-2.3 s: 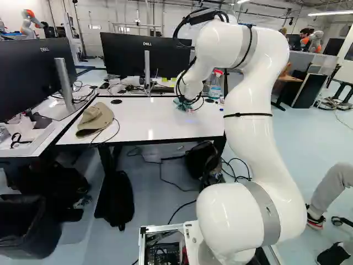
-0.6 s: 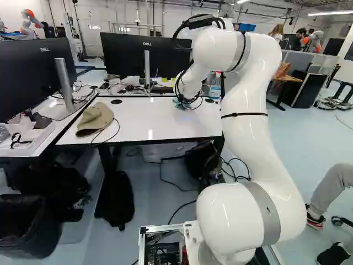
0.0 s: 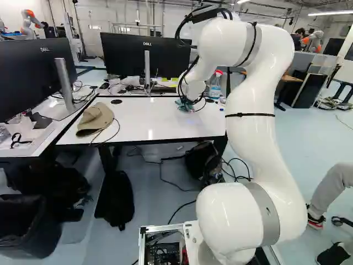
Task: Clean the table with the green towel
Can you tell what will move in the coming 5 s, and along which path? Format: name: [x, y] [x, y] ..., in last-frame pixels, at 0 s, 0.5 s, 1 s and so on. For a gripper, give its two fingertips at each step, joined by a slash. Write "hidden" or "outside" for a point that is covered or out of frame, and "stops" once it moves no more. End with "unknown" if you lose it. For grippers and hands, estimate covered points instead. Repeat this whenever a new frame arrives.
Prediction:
green towel: [185, 104] [189, 103] [185, 102] [185, 104] [185, 104] [182, 103] [182, 105] [184, 109] [185, 111] [185, 111] [179, 106]

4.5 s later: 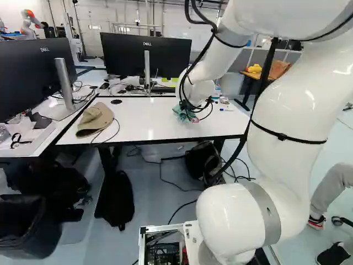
green towel: [185, 111] [179, 106] [171, 106] [163, 107] [155, 107] [150, 110] [150, 119] stops
robot's right gripper: [183, 111]/[186, 111] [177, 106]/[181, 106] [169, 106]/[173, 106] [161, 106]/[165, 106] [153, 107]/[157, 107] [147, 107]/[152, 107] [141, 107]/[159, 106] [142, 107]/[164, 105] [151, 107]/[172, 106] [159, 107]/[180, 106] [167, 106]/[188, 107]

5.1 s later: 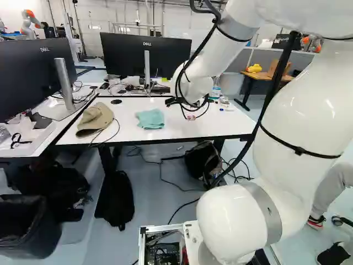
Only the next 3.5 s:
robot's right gripper: [169, 106]/[190, 107] [177, 106]/[198, 108] [182, 107]/[203, 109] [182, 108]/[203, 110] [182, 110]/[203, 112] [182, 114]/[204, 115] [181, 118]/[204, 118] [181, 121]/[205, 120]

